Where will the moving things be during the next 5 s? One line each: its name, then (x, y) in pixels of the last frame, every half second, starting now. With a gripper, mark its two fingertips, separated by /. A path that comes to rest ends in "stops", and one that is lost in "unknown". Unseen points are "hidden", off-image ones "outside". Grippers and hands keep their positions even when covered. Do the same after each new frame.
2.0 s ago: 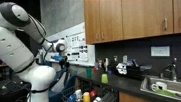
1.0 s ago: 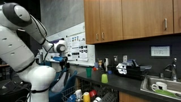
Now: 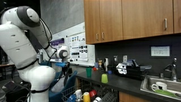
gripper: (70, 77)/(65, 75) (71, 81)/(66, 80) (72, 85)/(67, 84) (74, 87)/(69, 86) (74, 90)/(69, 89) (74, 92)/(70, 91) (73, 94)/(69, 92) (74, 95)/(70, 93) (74, 96)/(70, 94) (75, 96)/(71, 95) (74, 97)/(71, 95)

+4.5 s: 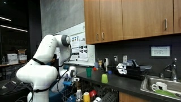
gripper: (75, 96)/(71, 95) (74, 97)/(71, 96) (74, 97)/(71, 96) (73, 97)/(71, 96) (73, 97)/(71, 96) (73, 97)/(72, 97) (73, 97)/(72, 97) (72, 94)/(71, 94) (71, 90)/(71, 90) (71, 86)/(71, 85) (70, 85)/(69, 84)

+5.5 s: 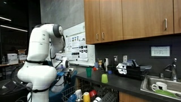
gripper: (70, 85)/(66, 84) (71, 90)/(67, 87) (73, 93)/(69, 89) (73, 95)/(69, 91) (73, 96)/(69, 92) (74, 97)/(70, 93) (75, 98)/(71, 94) stops

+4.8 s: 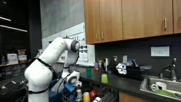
blue cup: (72, 99) (72, 99) (72, 99) (72, 99) (72, 99) (72, 99) (72, 99) (71, 99) (71, 96) (70, 93) (70, 87)
gripper: (74, 99)/(71, 95) (74, 99)/(70, 95) (73, 100)/(70, 95) (73, 100)/(69, 96) (74, 100)/(70, 96) (74, 99)/(70, 96) (74, 99)/(70, 96) (74, 99)/(71, 97) (74, 98)/(72, 97) (73, 94)/(72, 93) (73, 88)/(71, 87)

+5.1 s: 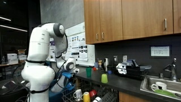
blue cup: (70, 86) (70, 99) stops
gripper: (73, 87)/(71, 86) (74, 80)/(72, 79) (73, 79)/(71, 78) (71, 82)/(67, 80) (68, 87)/(64, 84) (67, 91)/(63, 88) (66, 94)/(62, 91) (69, 93)/(65, 90) (70, 93)/(66, 90) (71, 94)/(67, 91) (71, 96)/(67, 93)

